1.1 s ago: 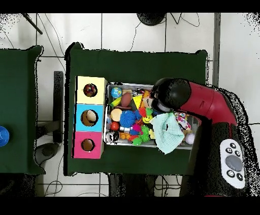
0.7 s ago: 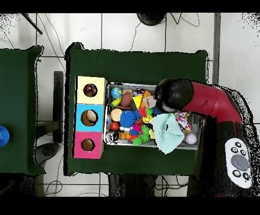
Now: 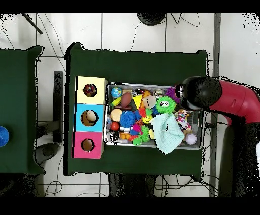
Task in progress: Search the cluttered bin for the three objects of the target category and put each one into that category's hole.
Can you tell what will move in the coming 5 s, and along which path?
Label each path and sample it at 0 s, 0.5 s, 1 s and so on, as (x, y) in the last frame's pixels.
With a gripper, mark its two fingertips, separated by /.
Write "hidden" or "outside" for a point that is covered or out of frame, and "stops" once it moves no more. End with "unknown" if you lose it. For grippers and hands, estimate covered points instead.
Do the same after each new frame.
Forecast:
gripper: (180, 91)/(189, 92) (194, 93)/(204, 94) (194, 93)/(203, 93) (189, 94)/(198, 94) (181, 93)/(190, 92) (177, 92)/(186, 91) (175, 94)/(184, 93) (172, 98)/(180, 97) (167, 100)/(175, 99) (166, 103)/(174, 102) (169, 103)/(177, 102)

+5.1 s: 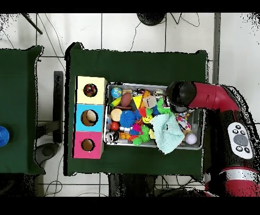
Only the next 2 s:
gripper: (170, 103)/(178, 101) (180, 98)/(189, 97) (197, 97)/(207, 96) (211, 104)/(222, 105) (202, 116)/(213, 117)

